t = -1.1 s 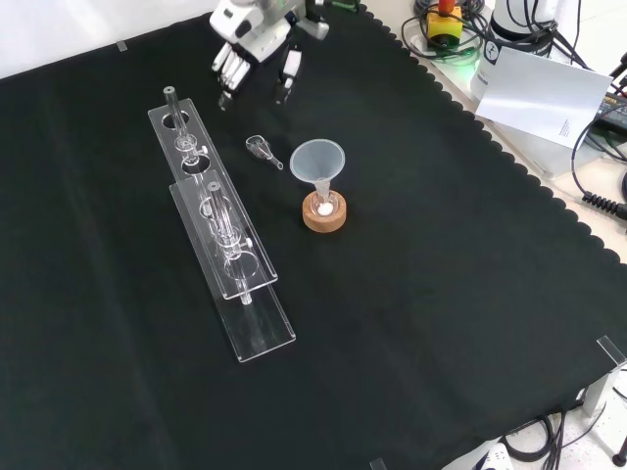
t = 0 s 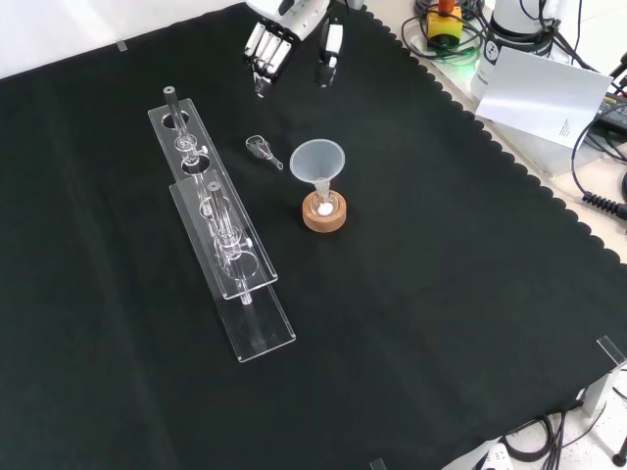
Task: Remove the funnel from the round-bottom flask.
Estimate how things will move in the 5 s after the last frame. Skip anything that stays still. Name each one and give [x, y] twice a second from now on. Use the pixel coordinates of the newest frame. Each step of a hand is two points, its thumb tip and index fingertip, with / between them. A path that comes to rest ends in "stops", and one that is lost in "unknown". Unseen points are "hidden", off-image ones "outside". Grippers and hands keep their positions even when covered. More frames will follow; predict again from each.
white five-fingered robot hand: [322, 85]/[262, 95] [341, 99]/[275, 116] [361, 110]/[299, 135] [367, 125]/[309, 155] [351, 134]/[289, 167] [347, 138]/[283, 171] [348, 145]/[284, 180] [349, 152]/[286, 188] [350, 154]/[287, 189] [351, 152]/[288, 186] [350, 145]/[286, 178]

